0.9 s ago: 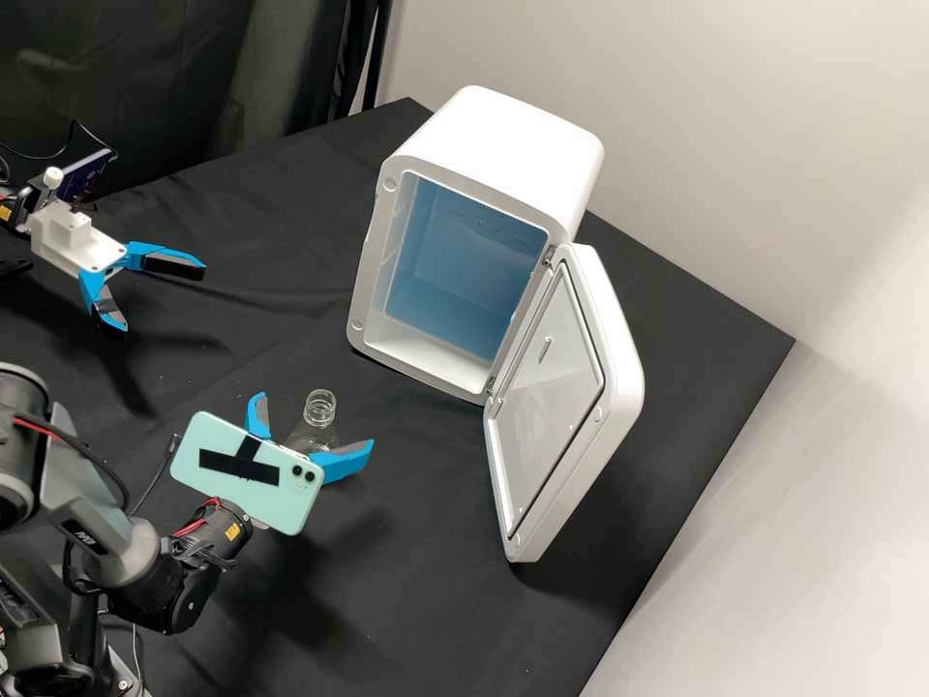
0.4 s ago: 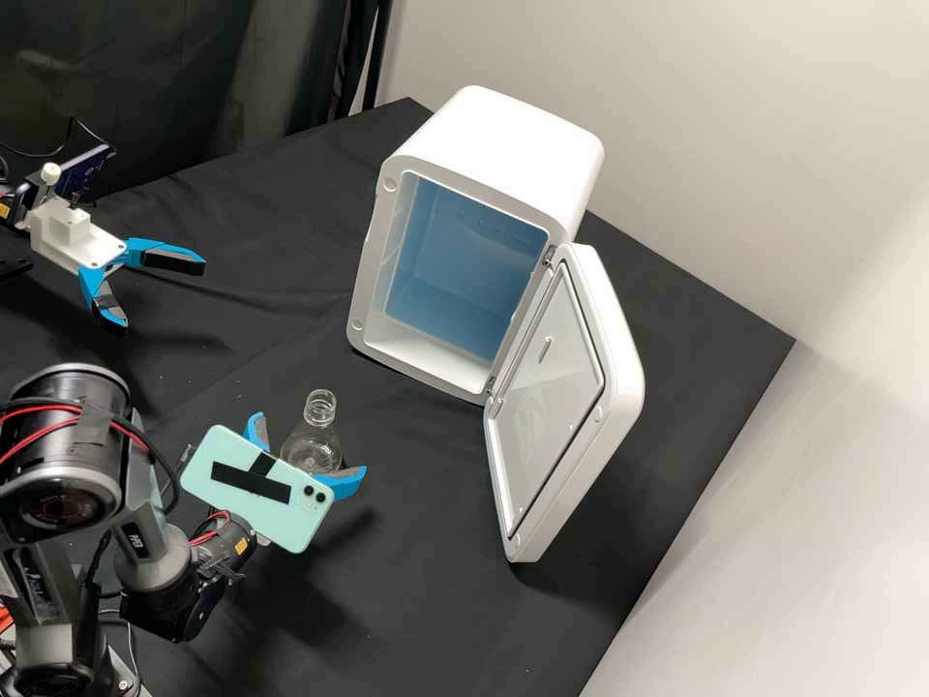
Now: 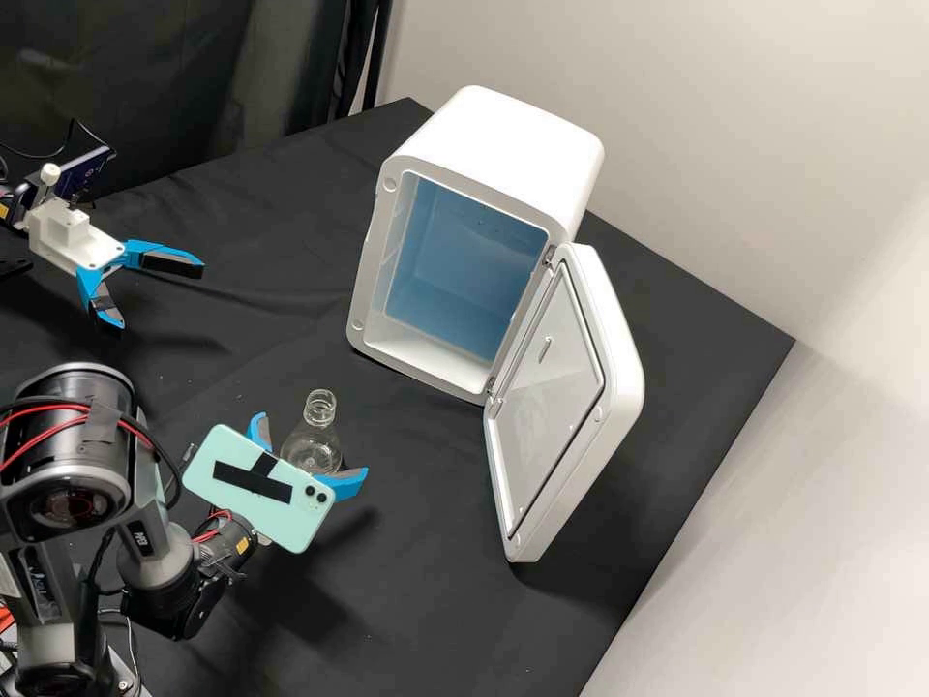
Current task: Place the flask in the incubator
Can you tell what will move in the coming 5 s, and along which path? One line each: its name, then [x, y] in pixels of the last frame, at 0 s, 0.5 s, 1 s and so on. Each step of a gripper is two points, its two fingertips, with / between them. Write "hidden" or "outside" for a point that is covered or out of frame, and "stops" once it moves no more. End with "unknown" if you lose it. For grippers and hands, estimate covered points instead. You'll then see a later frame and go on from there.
right gripper: [264, 414]/[369, 469] [279, 422]/[376, 481] [303, 409]/[398, 470] [306, 401]/[401, 461] [301, 388]/[397, 450] [293, 379]/[386, 446] [292, 381]/[382, 450] [302, 390]/[395, 452] [307, 396]/[401, 454] [302, 395]/[397, 453] [309, 397]/[392, 448]

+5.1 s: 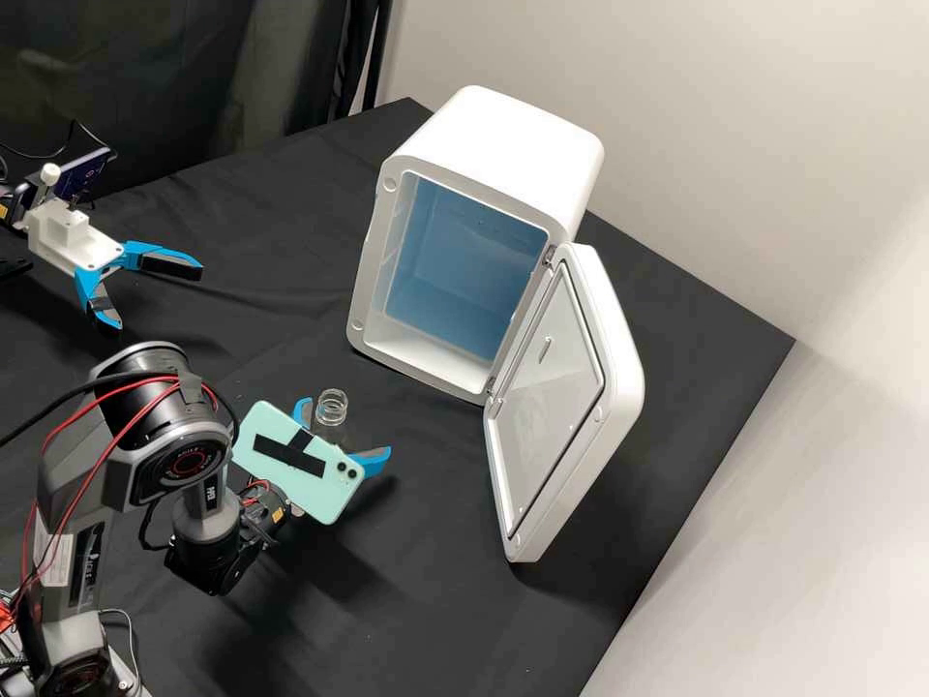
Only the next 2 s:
right gripper: [311, 398]/[390, 447] [319, 401]/[382, 441] [325, 404]/[376, 435] stops

